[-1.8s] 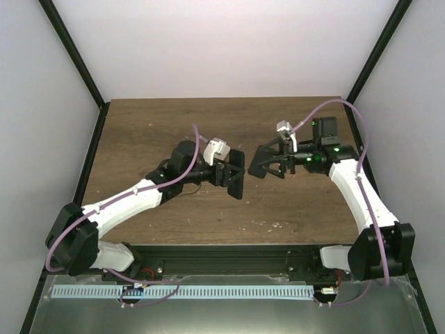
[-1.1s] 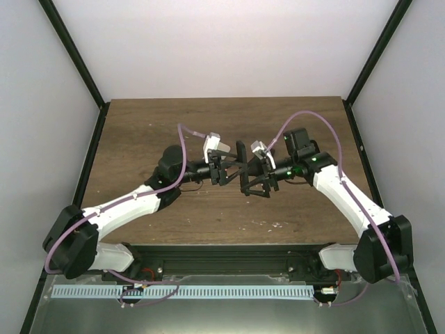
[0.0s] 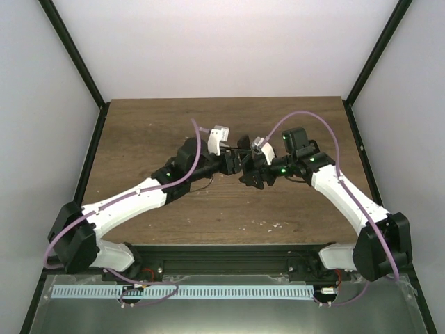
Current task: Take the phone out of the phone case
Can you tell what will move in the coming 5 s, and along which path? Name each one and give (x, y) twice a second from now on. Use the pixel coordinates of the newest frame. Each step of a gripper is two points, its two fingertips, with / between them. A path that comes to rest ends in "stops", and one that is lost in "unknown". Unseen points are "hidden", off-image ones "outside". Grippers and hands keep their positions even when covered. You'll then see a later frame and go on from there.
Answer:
pink-edged phone with dark screen: (247, 160) (240, 168) (231, 177) (228, 183) stops
black phone case: (247, 160) (240, 168) (231, 177) (228, 183) stops
robot's left gripper: (239, 150)/(251, 153) (246, 152)/(249, 152) (233, 158)/(234, 158) (224, 183)/(224, 185) (229, 180)/(229, 181) (225, 175)/(225, 176) (225, 174)/(225, 175) (227, 176)/(227, 177) stops
robot's right gripper: (240, 180)/(248, 166) (242, 177)/(254, 163) (240, 181)/(253, 163) (244, 203)/(243, 186) (245, 212)/(242, 197) (246, 214)/(242, 200) (245, 211)/(242, 200) (242, 208)/(240, 200) (242, 212)/(239, 203) stops

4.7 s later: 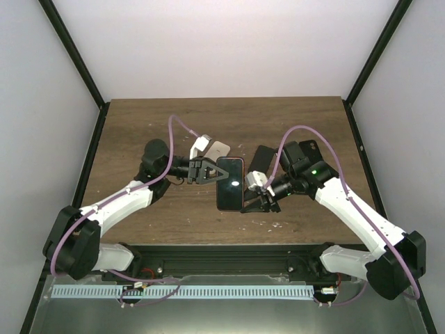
pink-edged phone with dark screen: (230, 184) (229, 181) (228, 179) (227, 176) (227, 173) (229, 173) (231, 174) (234, 175) (239, 179) (242, 182) (241, 184)
black phone case: (230, 184) (229, 181) (228, 179) (227, 176) (227, 173) (229, 173) (231, 174) (234, 175) (239, 179) (242, 182) (241, 184)
robot's left gripper: (229, 175)/(228, 175) (229, 175)/(228, 176) (227, 172)/(227, 173) (226, 168)/(226, 169) (225, 166)/(224, 166) (226, 166)/(226, 167) (231, 166)/(232, 167) (203, 159)/(215, 161) (217, 185)/(230, 194) (225, 191)/(237, 202) (224, 189)/(238, 201)
robot's right gripper: (241, 211)/(238, 202) (240, 212)/(236, 202) (237, 207)/(234, 198) (237, 199)/(235, 193) (237, 190)/(234, 180) (238, 180)/(236, 171) (240, 185)/(239, 183) (241, 183)/(241, 182) (247, 184)/(248, 184) (246, 191)/(247, 191) (246, 198)/(246, 198)

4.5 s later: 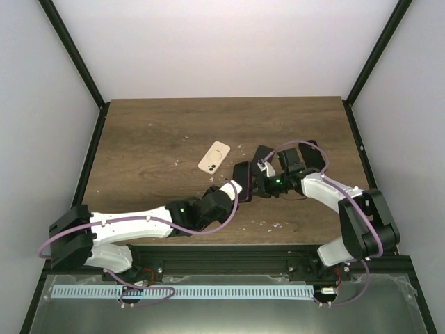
pink-edged phone with dark screen: (242, 182) (241, 184) (240, 185) (240, 185) (240, 183) (240, 182) (237, 181) (234, 181) (232, 180) (234, 183) (236, 176)
black phone case: (242, 182) (241, 184) (241, 185) (241, 185) (241, 183) (241, 182) (245, 176) (257, 163) (270, 150) (297, 139) (306, 138)
robot's left gripper: (225, 191)/(238, 202) (224, 189)/(238, 200) (232, 189)/(245, 200) (237, 193)/(248, 204) (235, 191)/(246, 202) (231, 187)/(242, 198) (233, 188)/(238, 193) (227, 182)/(229, 184) (219, 180)/(221, 181) (230, 198)/(231, 199) (230, 171)/(231, 173)
robot's right gripper: (246, 191)/(246, 191) (246, 198)/(247, 199) (243, 198)/(244, 198) (242, 197)/(243, 197) (242, 196)/(243, 196) (241, 194)/(242, 194) (238, 191)/(239, 191) (241, 191)/(242, 191) (254, 176)/(255, 177) (307, 150)/(308, 150) (305, 150)/(306, 150)

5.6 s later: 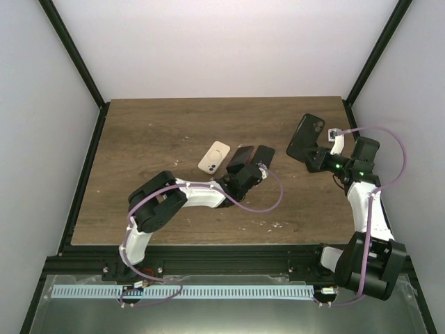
black phone case: (305, 138) (305, 138) (306, 138) (308, 151) (312, 170) (321, 191) stops
phone in cream case: (214, 157) (214, 157) (214, 157) (214, 157) (214, 157) (214, 157) (214, 157) (214, 157) (214, 158) (213, 171) (212, 184)
robot's left gripper: (241, 162)/(241, 163) (239, 164)/(240, 167) (236, 163)/(240, 174) (229, 165)/(238, 178) (218, 185)/(231, 196) (215, 189)/(230, 200) (204, 181)/(224, 190) (196, 155)/(219, 160) (198, 158)/(218, 166) (200, 158)/(218, 166) (196, 172)/(213, 178)
robot's right gripper: (304, 150)/(305, 150) (304, 150)/(305, 150) (305, 150)/(305, 150) (309, 147)/(310, 147) (316, 182)/(317, 182) (328, 201)/(329, 201) (330, 195)/(342, 195) (293, 163)/(307, 156) (282, 165)/(295, 154) stops

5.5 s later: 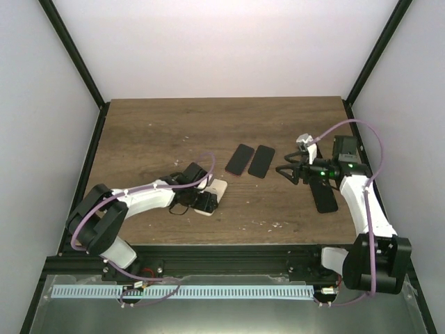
phone in cream case: (211, 197) (222, 208) (226, 213) (227, 213) (229, 212) (237, 204) (241, 189) (235, 184) (234, 183) (235, 183) (231, 187)
robot's left gripper: (200, 202)/(217, 206) (215, 215)/(228, 218) (219, 218)/(231, 220) (220, 220)/(231, 221) (219, 218)/(232, 220) (202, 188)/(218, 194) (201, 190)/(211, 201) (220, 177)/(223, 189) (225, 177)/(226, 182) (230, 175)/(230, 176) (224, 176)/(224, 177)
robot's right gripper: (276, 169)/(284, 158) (250, 205)/(250, 186) (244, 213)/(237, 198) (240, 214)/(235, 204) (238, 211)/(236, 208) (246, 209)/(245, 206) (254, 188)/(254, 186) (248, 186)/(248, 184) (247, 185)/(247, 183) (248, 184)/(247, 183) (251, 197)/(250, 184)

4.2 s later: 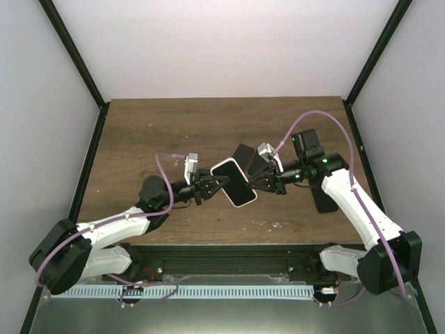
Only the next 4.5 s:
phone in cream case: (234, 182) (235, 183) (228, 190) (228, 192) (229, 194) (228, 194) (227, 188) (225, 182) (230, 177) (234, 180)
robot's left gripper: (228, 176)/(229, 179) (232, 176)/(232, 177) (226, 181)/(226, 182) (227, 186)/(226, 187) (227, 184)/(226, 185) (228, 185)/(228, 186) (227, 183)/(226, 183) (224, 175)/(224, 176) (230, 171)/(230, 171) (221, 165)/(229, 168)
robot's right gripper: (247, 185)/(247, 183) (249, 188)/(248, 182) (248, 205)/(246, 191) (243, 218)/(239, 203) (243, 220)/(240, 209) (242, 221)/(239, 212) (237, 215)/(236, 209) (233, 200)/(234, 193) (236, 189)/(235, 182) (237, 184)/(237, 183)

